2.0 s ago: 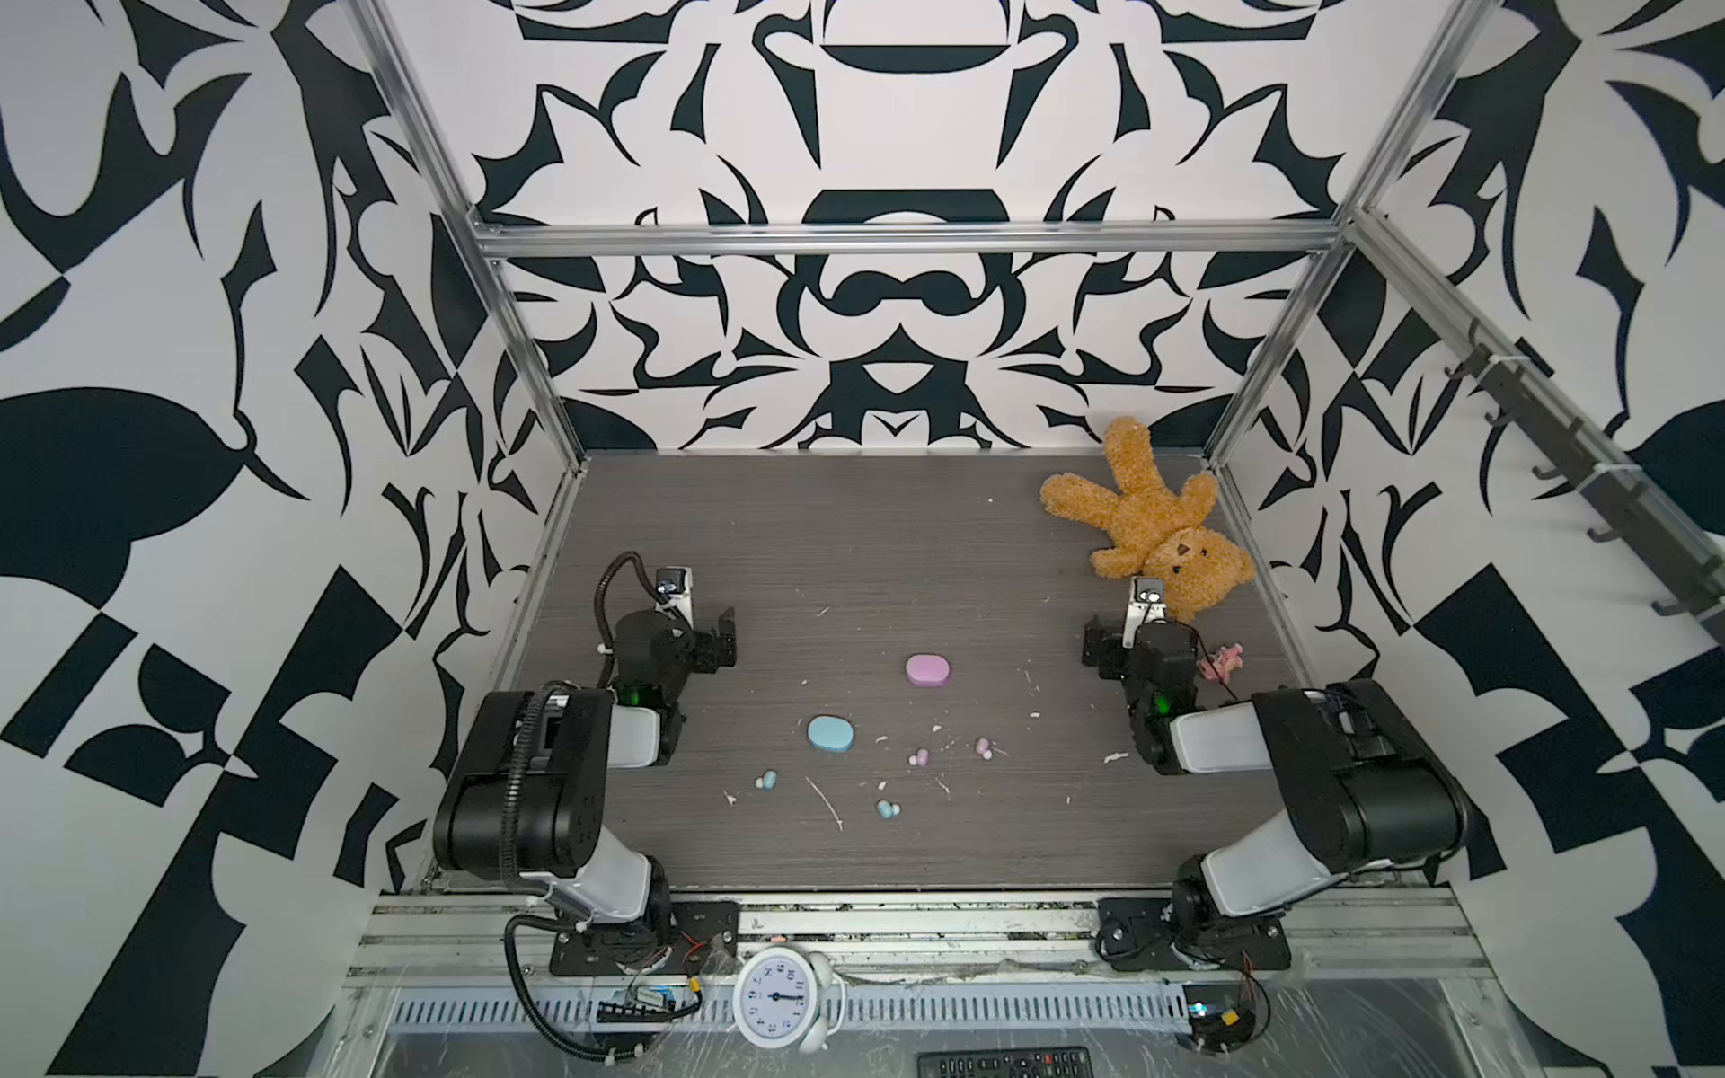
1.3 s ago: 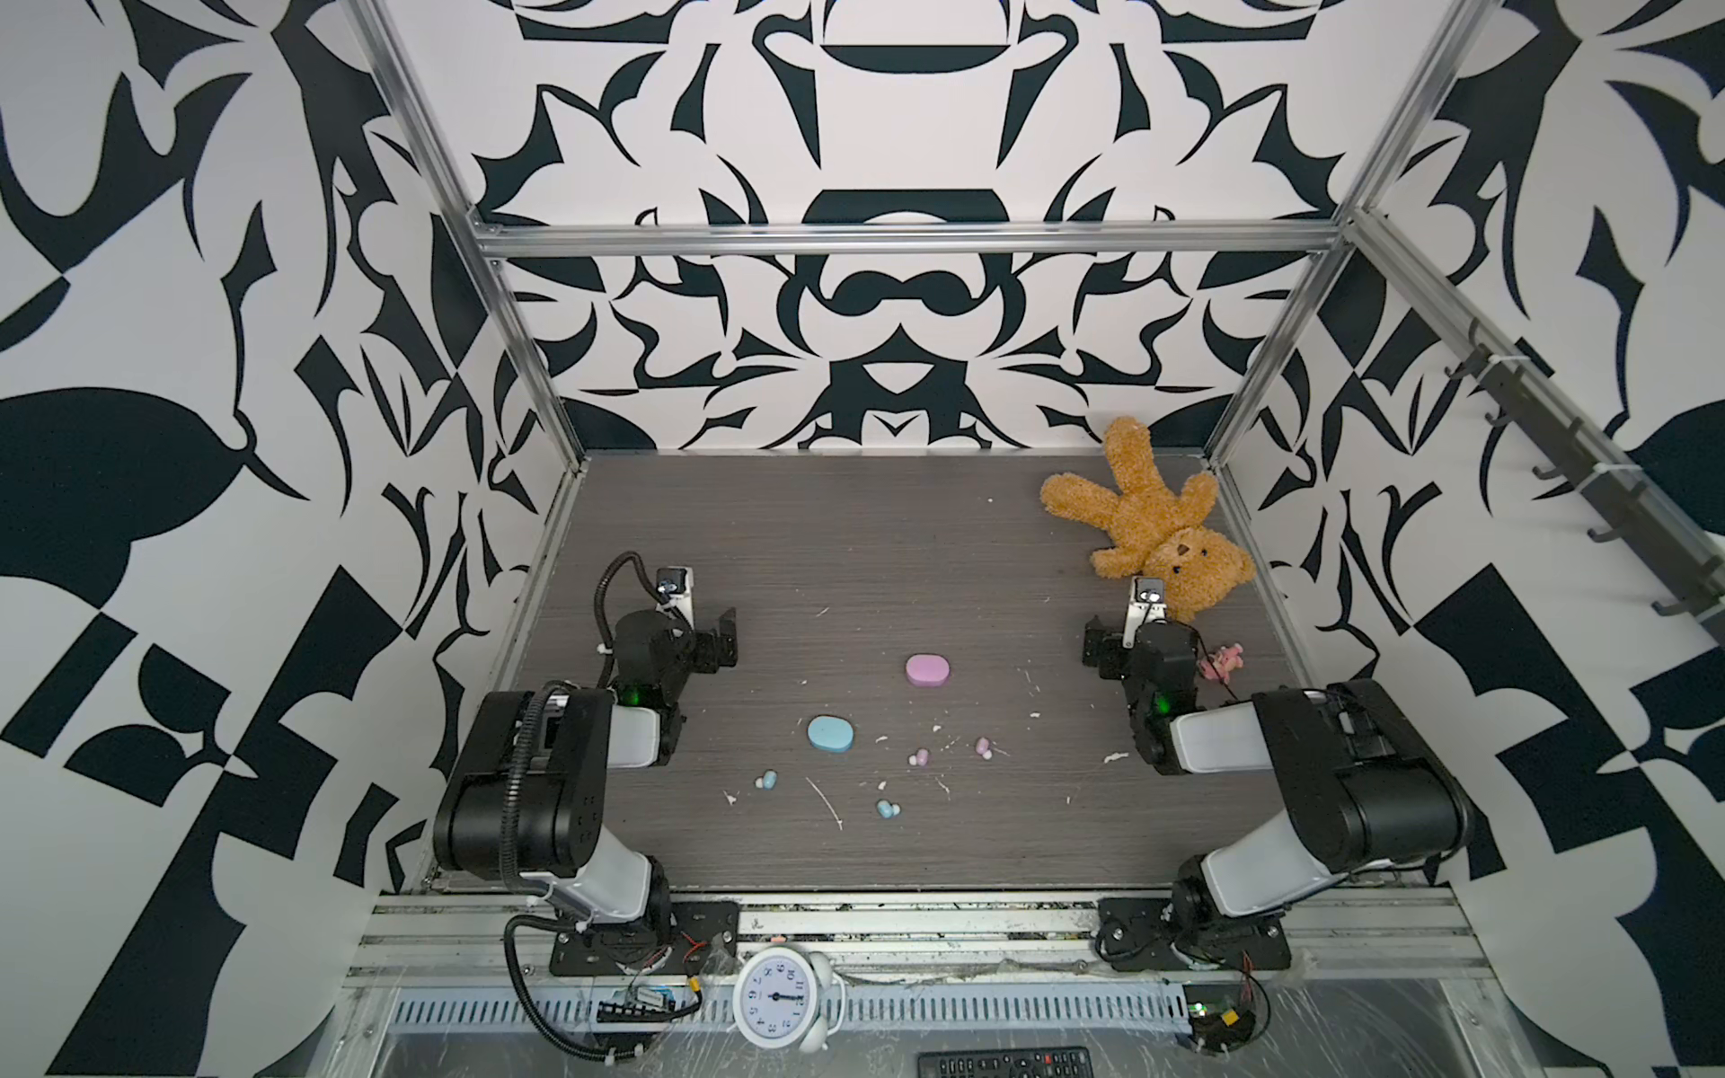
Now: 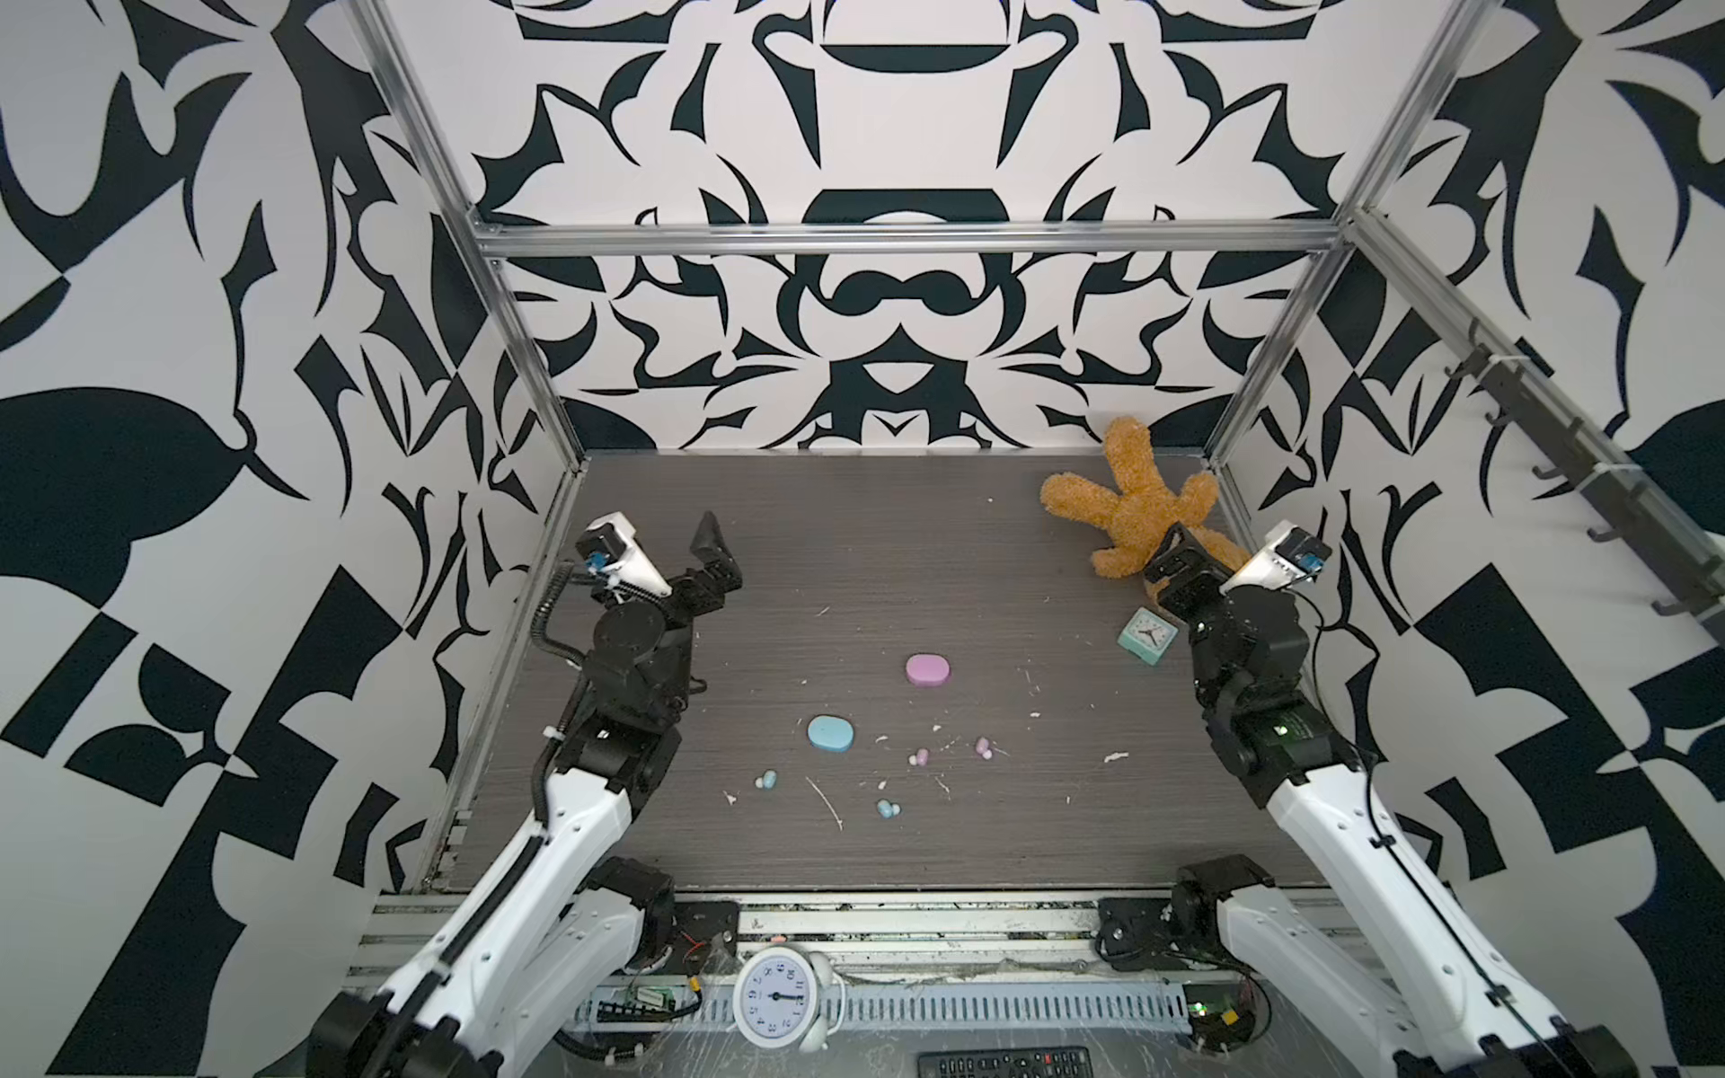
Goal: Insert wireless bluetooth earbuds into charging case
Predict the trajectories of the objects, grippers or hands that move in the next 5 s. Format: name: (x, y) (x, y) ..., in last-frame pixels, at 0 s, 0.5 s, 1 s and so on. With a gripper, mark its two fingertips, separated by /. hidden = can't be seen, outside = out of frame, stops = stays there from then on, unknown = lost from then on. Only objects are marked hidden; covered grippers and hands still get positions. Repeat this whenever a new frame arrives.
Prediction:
robot's left gripper: (638, 542)/(709, 516) (688, 650)/(749, 615) (706, 690)/(769, 660) (715, 696)/(779, 671) (718, 698)/(783, 675) stops
robot's right gripper: (1168, 528)/(1227, 569) (1052, 595)/(1119, 622) (934, 654)/(1005, 657) (899, 664)/(968, 666) (893, 667)/(946, 669) stops

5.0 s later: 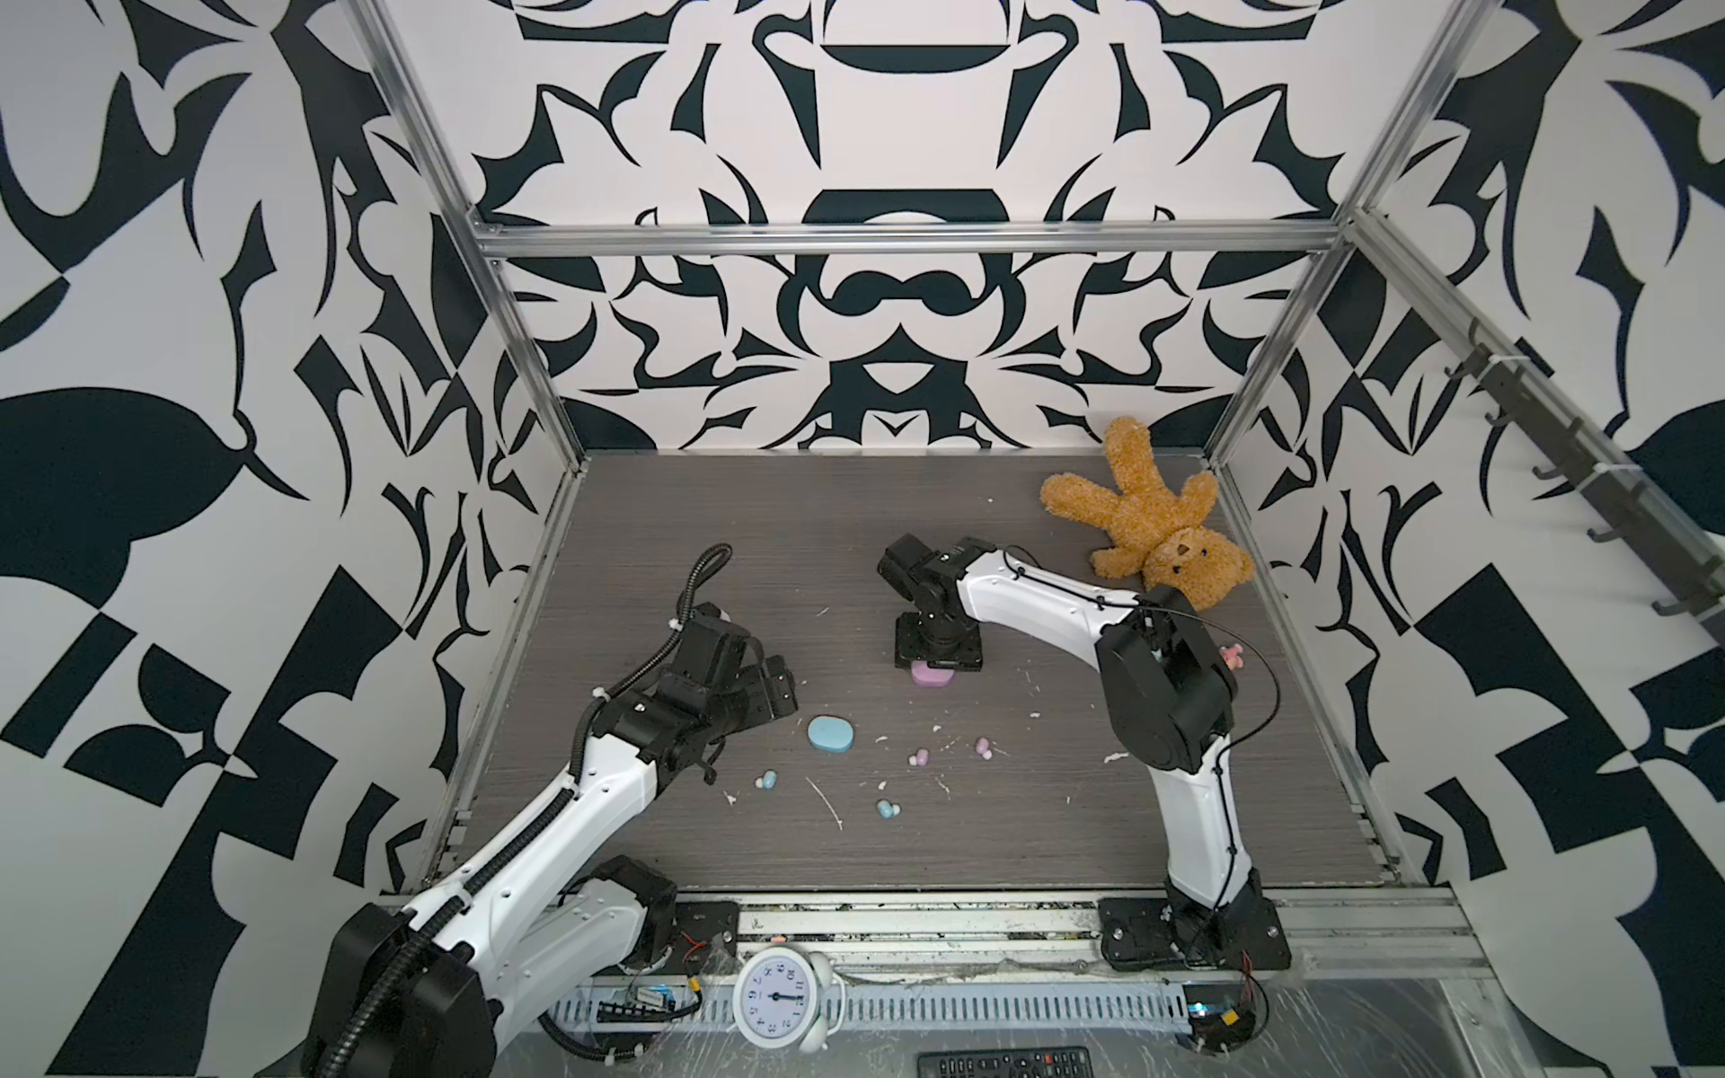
pink charging case: (933, 671) (935, 671) (943, 653) (945, 656) (940, 680) (933, 690) (930, 690) (930, 690) (930, 690) (908, 699) (897, 746)
robot's left gripper: (726, 702)/(792, 680) (725, 701)/(791, 680) (774, 688)/(844, 689) (864, 648)/(909, 722) (891, 658)/(919, 742) (902, 670)/(923, 733) (907, 668)/(927, 724) (910, 674)/(925, 718) (913, 679)/(925, 713) (906, 678)/(920, 712) (892, 739)/(904, 774)
robot's right gripper: (904, 664)/(950, 668) (909, 669)/(949, 672) (914, 658)/(954, 661) (931, 642)/(969, 640) (913, 694)/(941, 689) (907, 704)/(933, 698) (903, 707)/(927, 700) (900, 705)/(924, 698) (898, 703)/(922, 696) (906, 709)/(943, 691) (950, 731)/(972, 682)

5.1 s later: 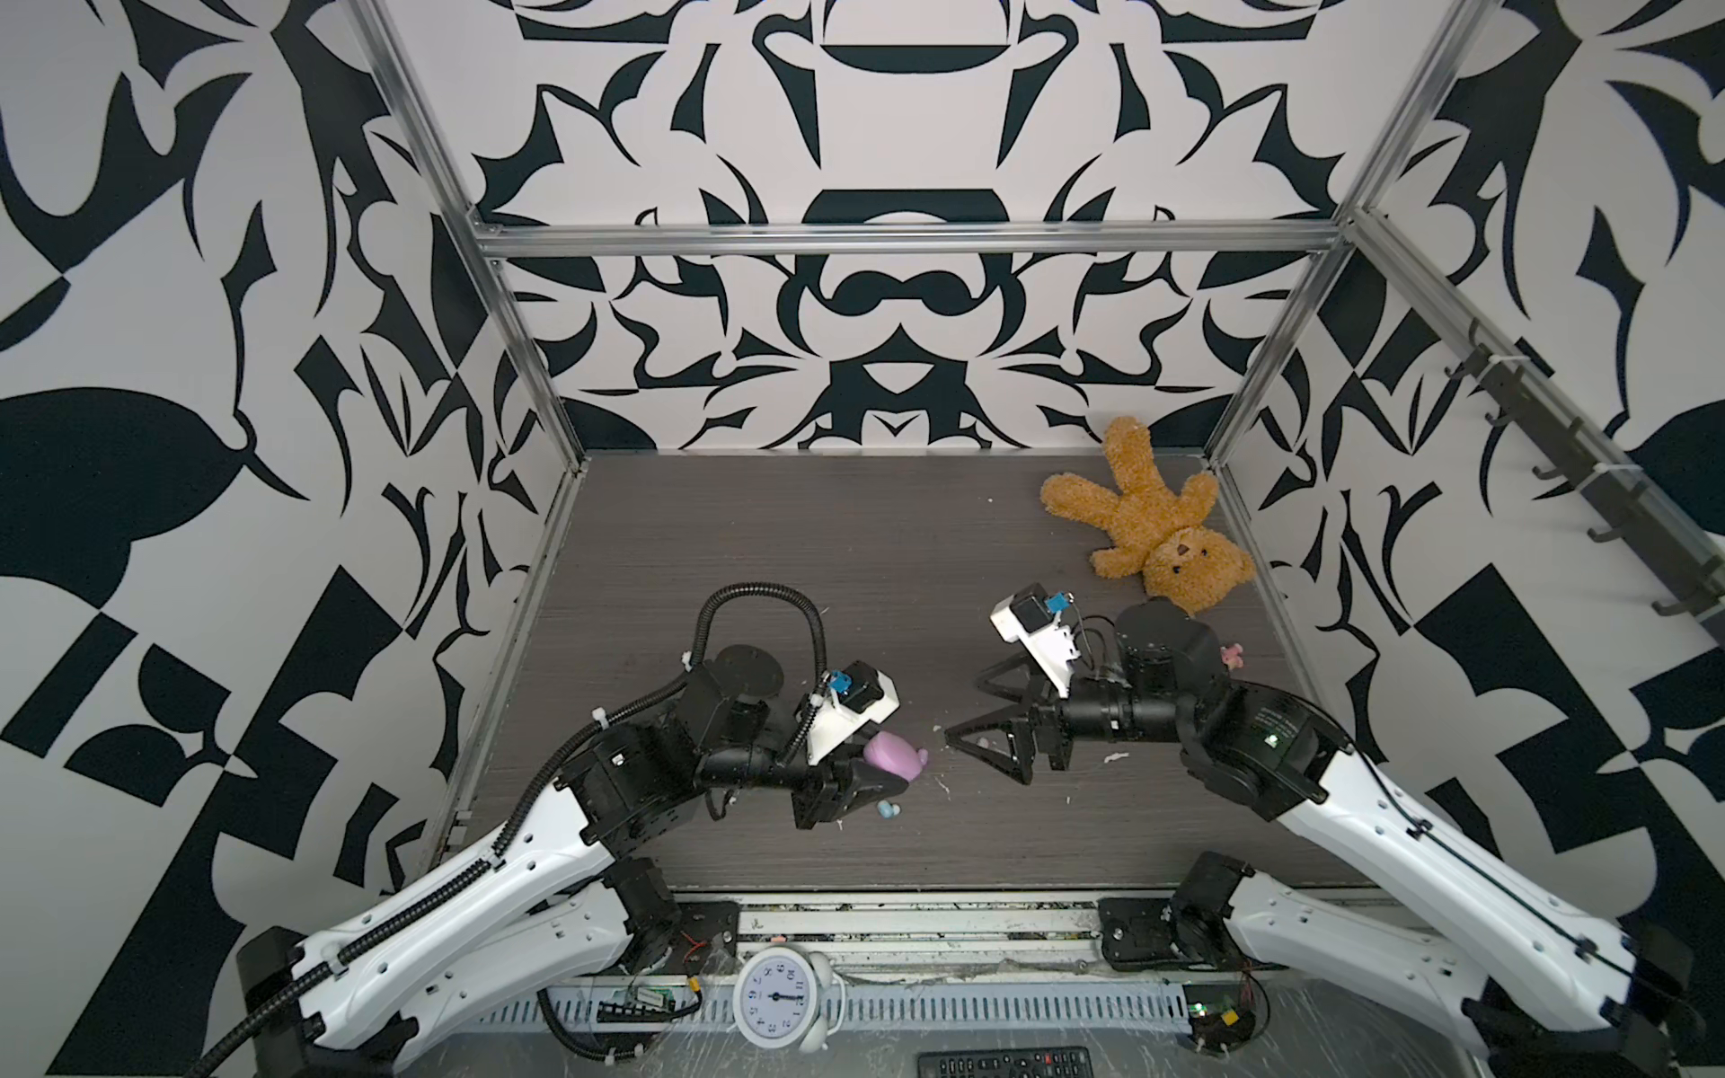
pink charging case: (895, 757) (900, 768) (900, 765) (900, 763) (900, 760) (906, 755) (908, 752) (911, 744) (916, 693) (935, 644) (928, 646)
robot's left gripper: (892, 750)/(903, 784) (901, 764)/(908, 797) (903, 766)/(910, 798) (901, 765)/(907, 796) (900, 765)/(906, 796) (904, 770)/(909, 801) (907, 769)/(913, 798) (903, 748)/(916, 814) (812, 652)/(868, 716) (719, 612)/(800, 636) (711, 610)/(794, 631)
robot's right gripper: (947, 737)/(969, 686) (927, 777)/(943, 713) (917, 792)/(933, 722) (916, 785)/(938, 719) (919, 768)/(938, 716) (912, 751)/(923, 723) (913, 743)/(916, 735) (917, 729)/(919, 724) (928, 668)/(931, 663) (937, 626)/(938, 622) (925, 625)/(926, 621)

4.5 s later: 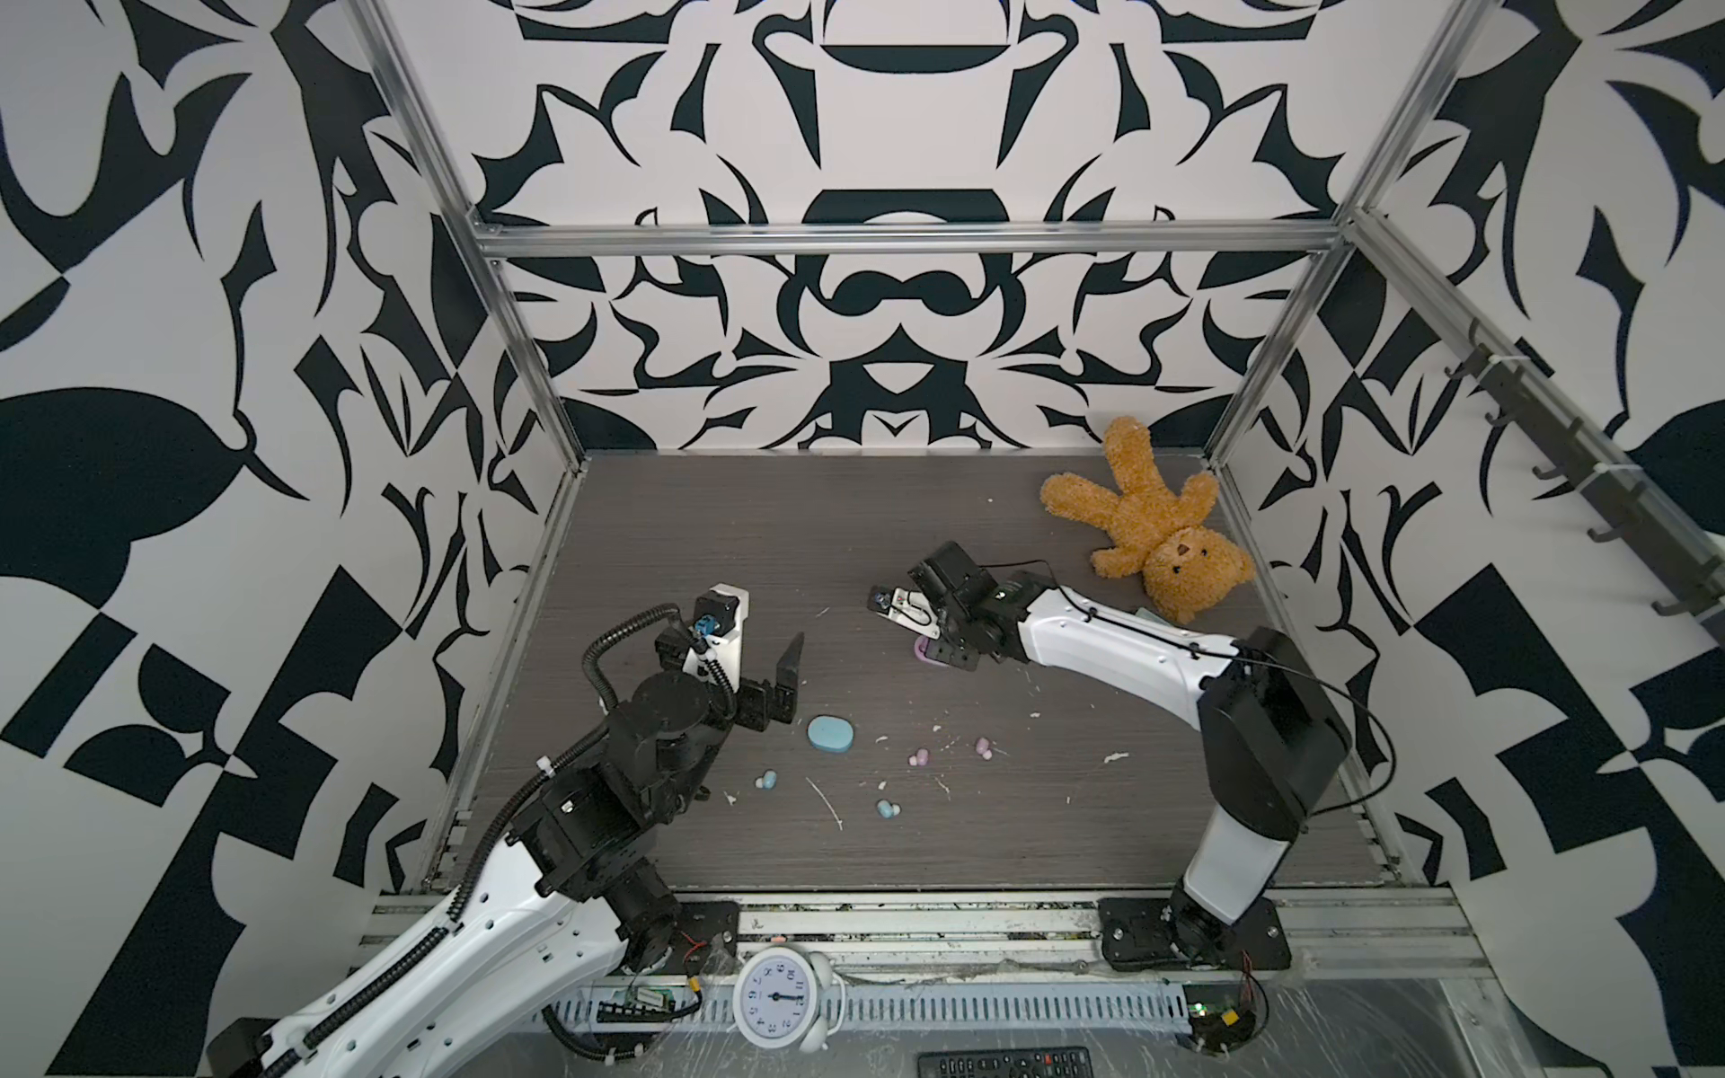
robot's left gripper: (719, 612)/(801, 636) (711, 610)/(794, 631) (712, 610)/(795, 631) (712, 610)/(795, 631) (712, 610)/(795, 631) (719, 618)/(800, 642) (753, 659)/(825, 692) (770, 669)/(838, 706) stops
robot's right gripper: (937, 626)/(938, 622) (925, 624)/(926, 620) (921, 630)/(922, 626) (921, 637)/(922, 628) (917, 641)/(924, 595) (918, 602)/(959, 539) (962, 721)/(1014, 698) (971, 758)/(1007, 754) (969, 755)/(991, 753) (972, 752)/(987, 751) (977, 742)/(989, 741)

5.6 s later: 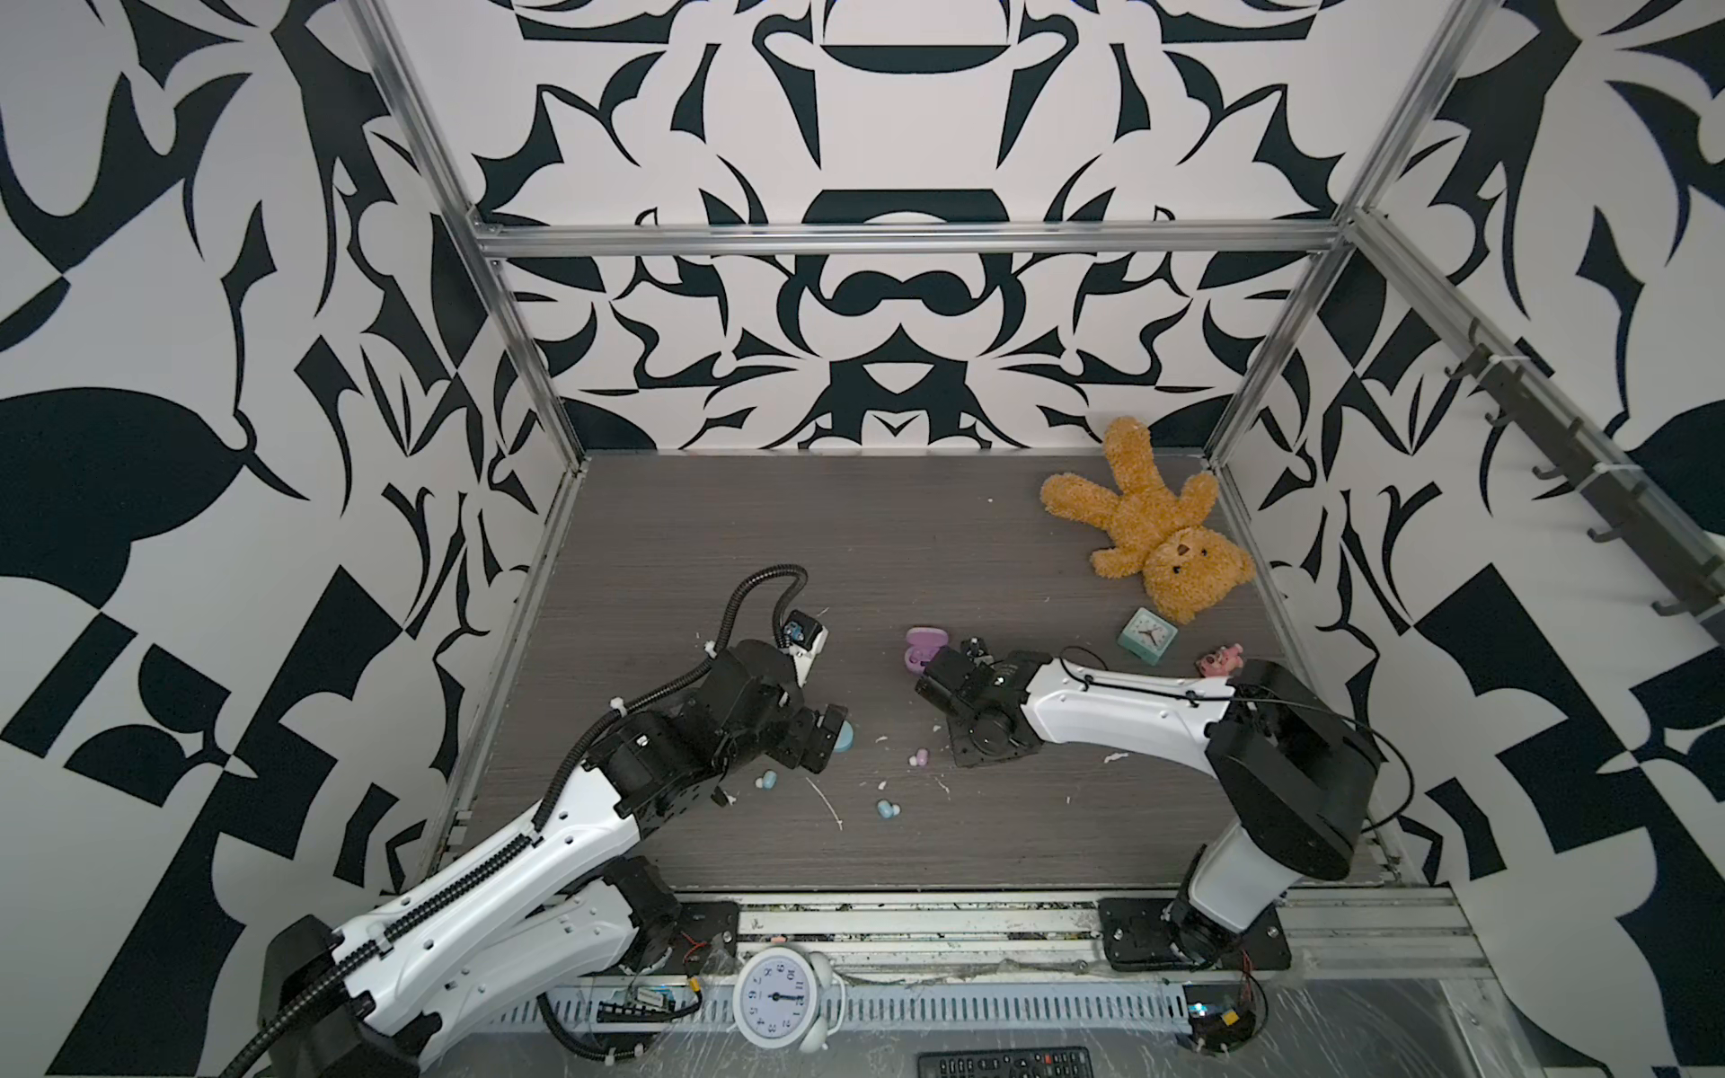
robot's right gripper: (977, 745)/(990, 743) (979, 747)/(992, 745) (981, 748)/(993, 746) (983, 750)/(991, 748) (951, 717)/(959, 715) (927, 669)/(934, 667) (924, 653)/(931, 651) stops

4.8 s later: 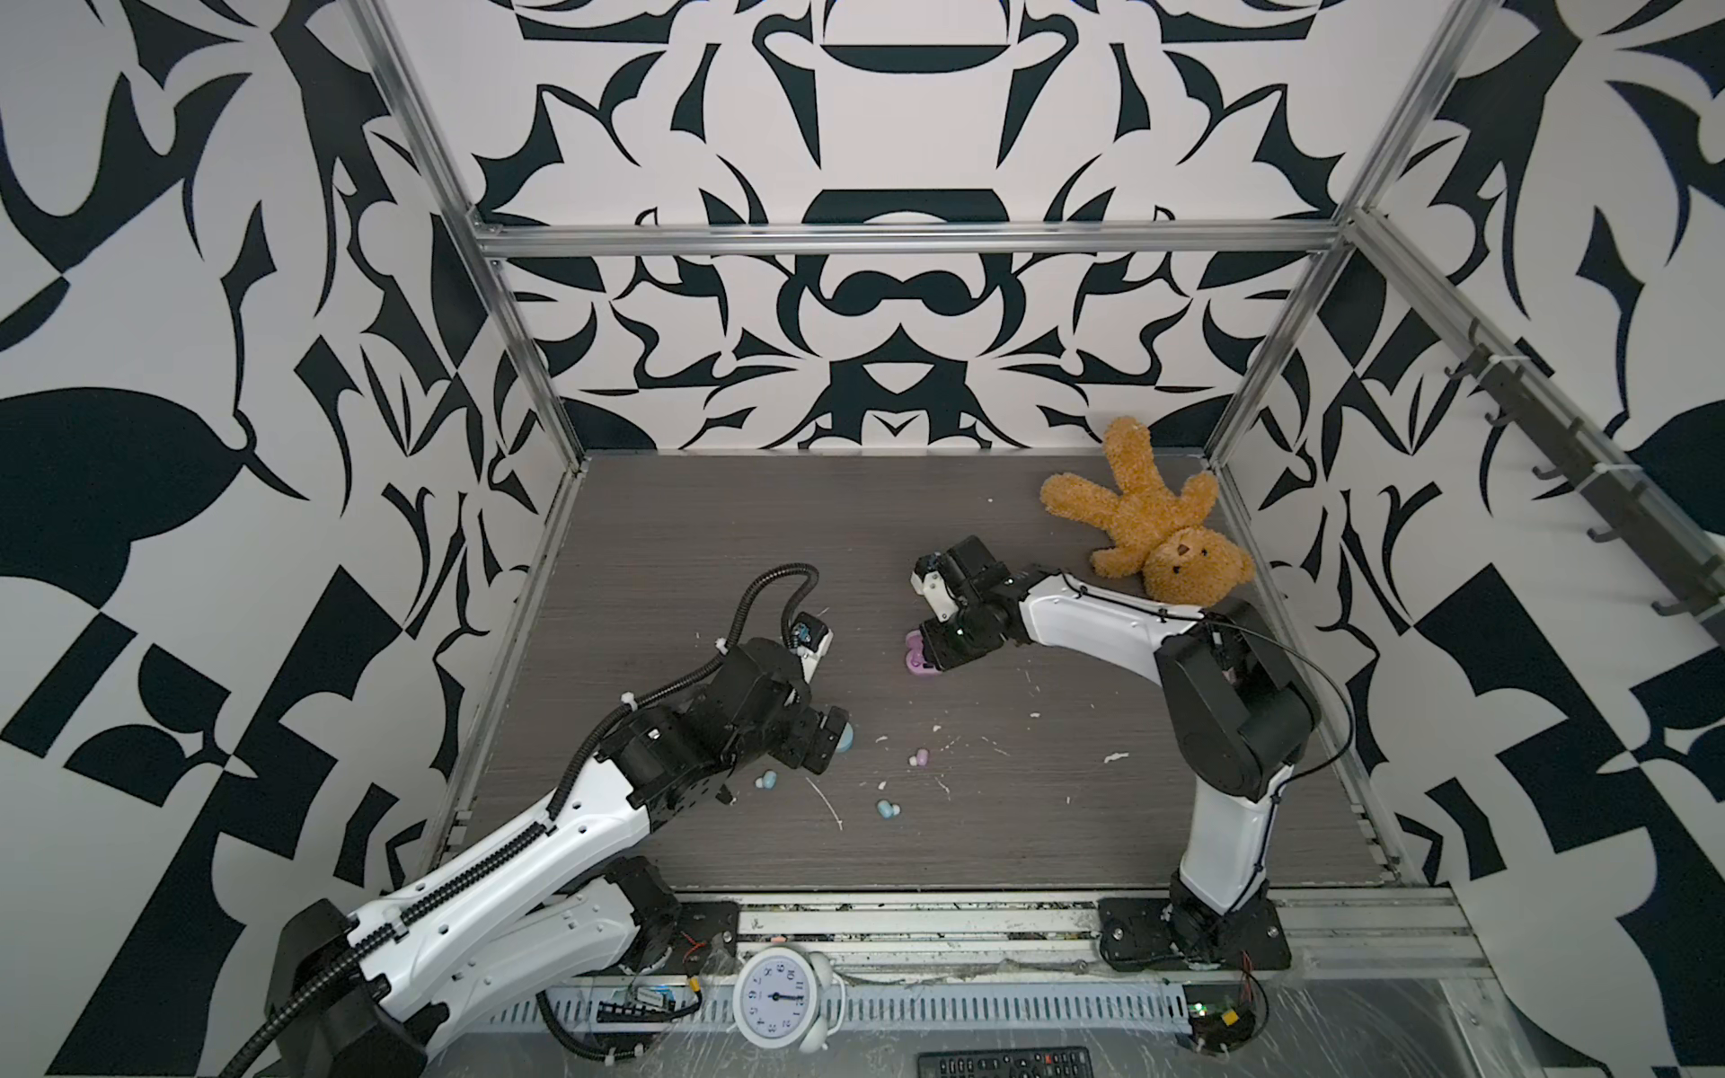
robot's right gripper: (920, 655)/(932, 651) (923, 655)/(937, 650) (929, 650)/(957, 642) (919, 715)/(978, 709) (916, 754)/(982, 755) (927, 743)/(972, 746) (919, 745)/(951, 747) (916, 751)/(939, 752) stops

